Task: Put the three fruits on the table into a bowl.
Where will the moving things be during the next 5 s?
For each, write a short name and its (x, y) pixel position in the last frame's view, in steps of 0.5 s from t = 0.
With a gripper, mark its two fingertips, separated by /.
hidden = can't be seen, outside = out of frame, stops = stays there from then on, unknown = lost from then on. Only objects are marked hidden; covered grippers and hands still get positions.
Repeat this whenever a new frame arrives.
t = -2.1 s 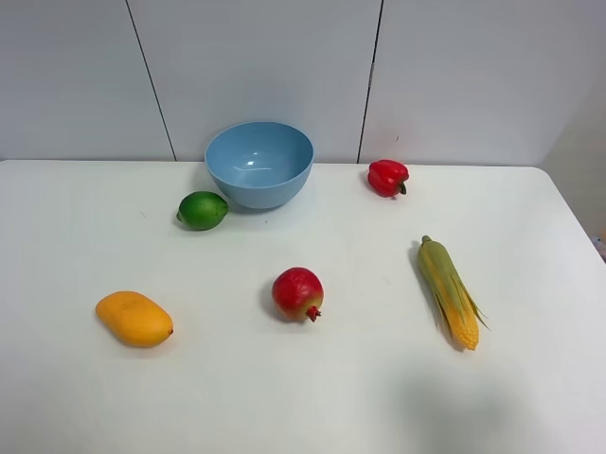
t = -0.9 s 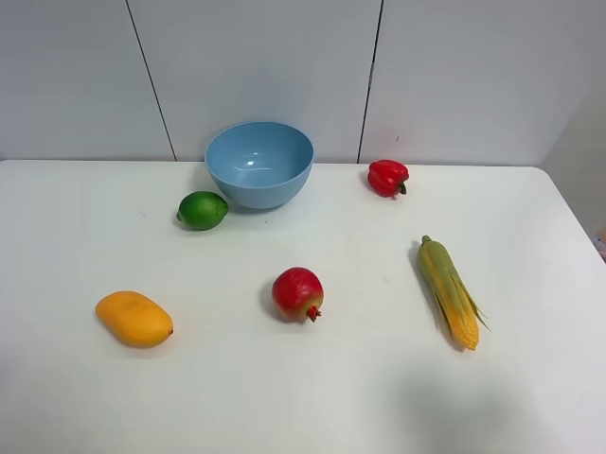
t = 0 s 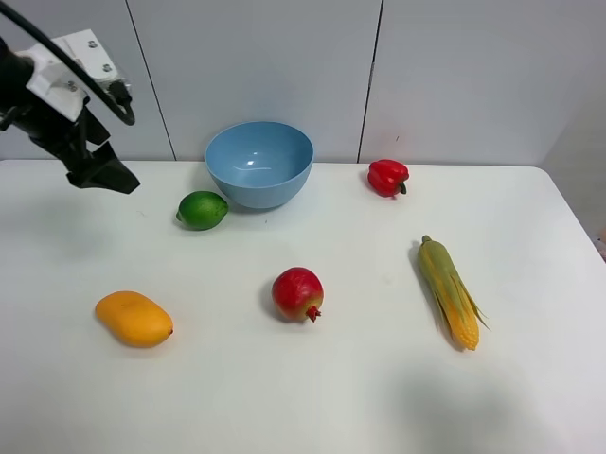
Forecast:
green lime: (203, 210) (203, 210) (203, 210) (203, 210) (203, 210) (174, 183) (182, 156) (220, 139) (255, 142) (270, 175) (254, 177)
black robot gripper: (134, 189)/(126, 177) (176, 198)/(168, 182) (198, 215)/(193, 195) (207, 230)/(201, 203) (209, 236)/(205, 203) (187, 205)/(174, 176) (199, 176)/(179, 152) (239, 157)/(215, 139) (268, 148)/(237, 135) (280, 152)/(237, 136) (302, 183)/(266, 161)

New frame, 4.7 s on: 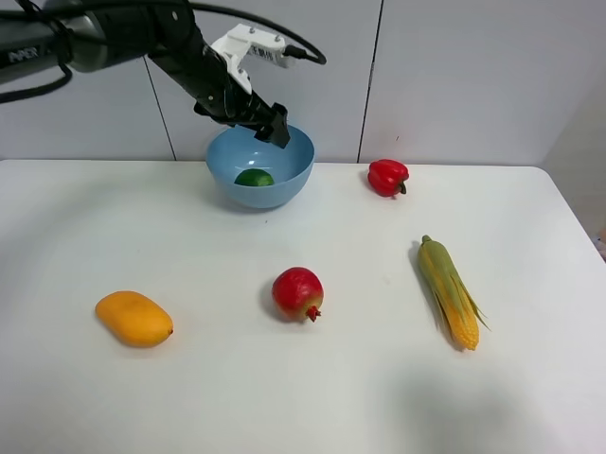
red pomegranate: (297, 294) (297, 294) (297, 294) (297, 294) (297, 294) (297, 294) (297, 294) (294, 288) (279, 191) (261, 117) (264, 135)
black robot gripper: (284, 145)/(237, 123) (312, 204)/(282, 182) (306, 285)/(295, 256) (315, 291)/(289, 269) (322, 302)/(285, 276) (327, 314)/(281, 283) (325, 327)/(281, 292) (322, 319)/(282, 285) (308, 219)/(269, 194) (286, 139)/(250, 124) (280, 144)/(241, 131)

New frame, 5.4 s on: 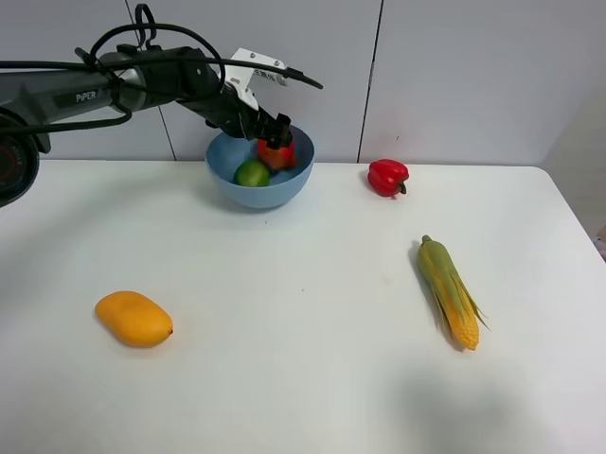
orange-yellow mango: (134, 319) (134, 319) (134, 319) (134, 319) (134, 319) (134, 319) (134, 319) (134, 319) (142, 278) (155, 202) (171, 138)
black robot gripper: (283, 147)/(238, 134) (255, 141)/(196, 122) (206, 216)/(139, 218) (180, 249)/(112, 273) (168, 263)/(106, 304) (156, 277)/(99, 335) (156, 292)/(101, 351) (159, 303)/(105, 359) (167, 273)/(115, 314) (180, 214)/(130, 231) (196, 163)/(148, 159)

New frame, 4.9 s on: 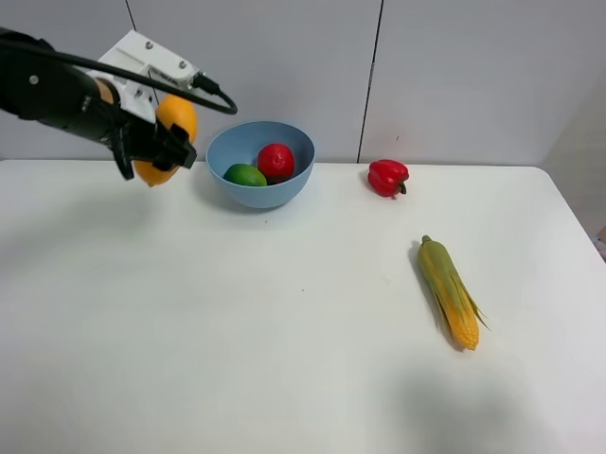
orange-yellow mango: (166, 139) (199, 135) (232, 130) (249, 133) (245, 145) stops
black robot gripper: (190, 165)/(142, 161) (224, 156)/(179, 151) (257, 148)/(217, 141) (275, 134)/(232, 124) (274, 113)/(221, 99) (182, 61)/(111, 48) outside outside outside outside outside

